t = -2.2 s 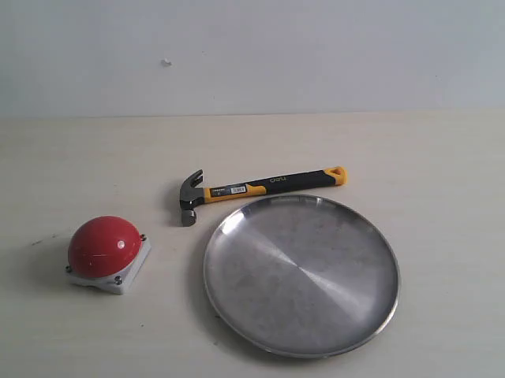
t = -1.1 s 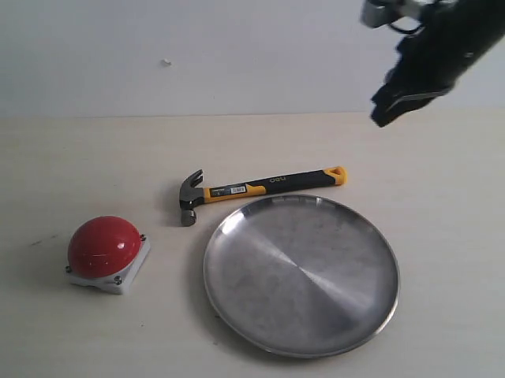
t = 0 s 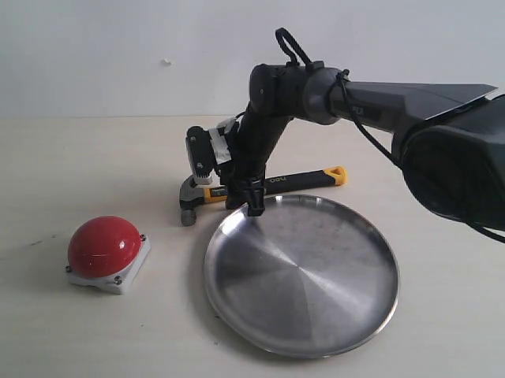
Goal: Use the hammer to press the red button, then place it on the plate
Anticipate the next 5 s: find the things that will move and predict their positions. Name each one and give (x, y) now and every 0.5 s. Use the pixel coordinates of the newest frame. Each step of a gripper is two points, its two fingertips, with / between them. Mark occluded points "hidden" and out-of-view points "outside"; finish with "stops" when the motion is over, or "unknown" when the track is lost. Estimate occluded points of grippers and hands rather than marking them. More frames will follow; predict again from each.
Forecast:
black and yellow claw hammer: (260, 189) (260, 189) (260, 188) (270, 175) (276, 146) (282, 116) (296, 108) (319, 120) (316, 121) (309, 120) (309, 121)
robot's right gripper: (232, 207)/(227, 183) (230, 202)/(226, 186) (229, 200)/(227, 184) (233, 189)/(233, 174) (237, 174)/(238, 158) (246, 147)/(252, 132) (257, 110)/(270, 97) (270, 88)/(290, 79) (287, 56)/(315, 49) (268, 40)/(299, 36) (269, 40)/(299, 35)

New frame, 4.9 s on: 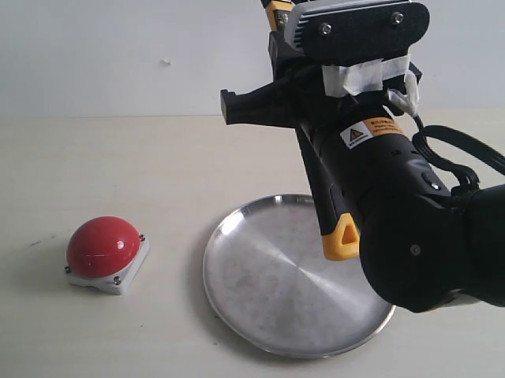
black and yellow claw hammer: (309, 120) (311, 128) (308, 136) (305, 138) (302, 139) (294, 137) (290, 136) (286, 135) (287, 128) (290, 120) (289, 113)
robot's left gripper: outside outside (202, 195)/(208, 194) (274, 182)/(296, 180) (289, 196)/(321, 195) (315, 201)/(359, 204) (319, 199)/(344, 200) (314, 203)/(334, 204) (313, 204)/(332, 205) (302, 193)/(318, 196) (304, 180)/(316, 182)
robot's right gripper: (269, 40)/(299, 35) (275, 52)/(305, 49) (274, 62)/(303, 60) (273, 63)/(302, 62) (272, 65)/(300, 65) (260, 64)/(288, 63) (255, 62)/(283, 63) (251, 63)/(280, 63) (251, 61)/(280, 59) (264, 67)/(314, 59) (259, 56)/(312, 39)

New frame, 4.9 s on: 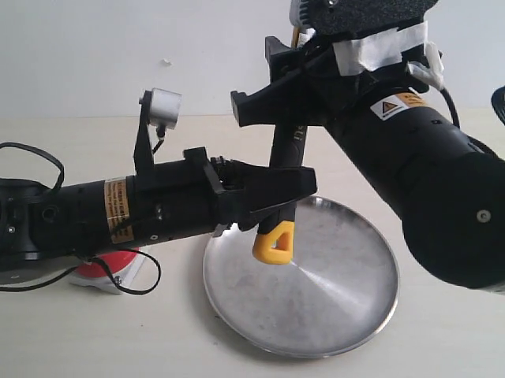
black and yellow claw hammer: (292, 114) (278, 107) (264, 101) (250, 95) (236, 88) (238, 75) (241, 62) (242, 56) (242, 54) (240, 60) (246, 65)
robot's left gripper: (305, 177)/(318, 178) (282, 181)/(291, 184) (273, 170)/(281, 168) (257, 138)/(264, 129) (265, 158)/(273, 154) (266, 162)/(274, 159) (258, 140)/(266, 134) (260, 113)/(267, 106) (262, 116)/(269, 109) (264, 123)/(274, 115) (273, 141)/(292, 136)
robot's right gripper: (264, 51)/(318, 37) (255, 60)/(309, 38) (201, 64)/(251, 34) (195, 74)/(239, 45) (304, 53)/(340, 43) (275, 80)/(288, 95) (263, 72)/(274, 85) (238, 55)/(250, 70) (213, 53)/(226, 66) (216, 62)/(222, 71) (231, 60)/(240, 64)

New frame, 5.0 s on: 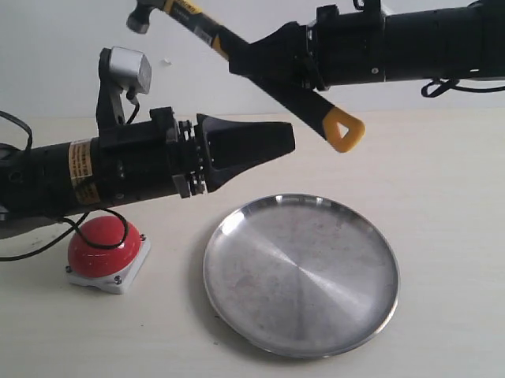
black and yellow claw hammer: (246, 65) (322, 21) (288, 80) (225, 164) (171, 221) (152, 167) (138, 161) (134, 229) (131, 112) (318, 120) (339, 148)
red dome button on grey base: (107, 254) (107, 254) (107, 254) (107, 254) (107, 254) (107, 252) (117, 248) (140, 241) (146, 239) stops
robot's left gripper: (273, 141)/(292, 136) (216, 147)/(216, 147) (32, 120)/(33, 120) outside outside outside outside stops
robot's right gripper: (231, 60)/(240, 64) (287, 11)/(303, 12) (305, 42)/(321, 43) (209, 149)/(228, 140) (147, 257)/(168, 242) (148, 248)/(169, 234) (100, 120)/(129, 109) (120, 274)/(142, 261) (75, 90)/(107, 82) (274, 98)/(298, 92) (324, 152)/(343, 151)

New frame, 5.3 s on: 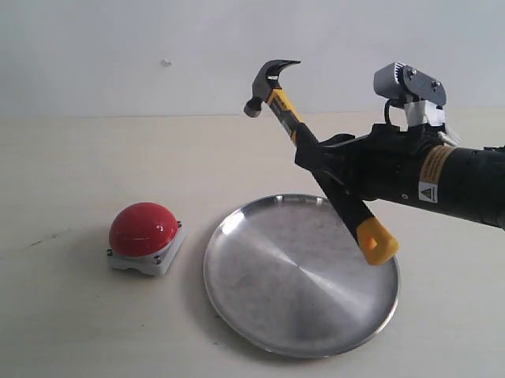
black and yellow claw hammer: (320, 161) (319, 176) (326, 213) (318, 230) (305, 242) (305, 249) (305, 257) (305, 265) (306, 272) (308, 280) (310, 287)
robot's right gripper: (294, 154)/(309, 157) (297, 163)/(308, 170) (304, 201)/(316, 208) (295, 216)/(307, 222) (281, 226)/(295, 232) (277, 245)/(292, 249) (279, 250)/(294, 254) (280, 253)/(295, 256) (285, 252)/(301, 255) (284, 261)/(307, 263) (289, 252)/(323, 256)

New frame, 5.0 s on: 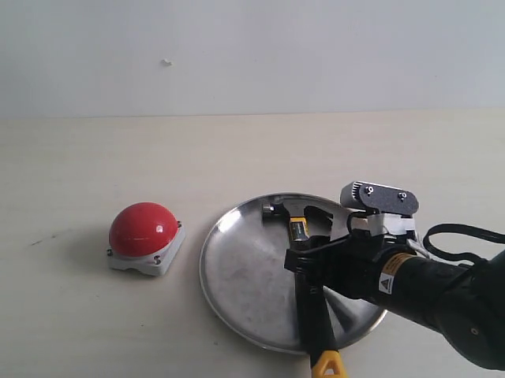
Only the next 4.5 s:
robot's right gripper: (289, 252)/(323, 256) (290, 246)/(326, 243) (290, 200)/(329, 193) (320, 178)/(362, 168) (404, 272)/(447, 254) (417, 266)/(459, 247) (488, 207)/outside outside outside outside

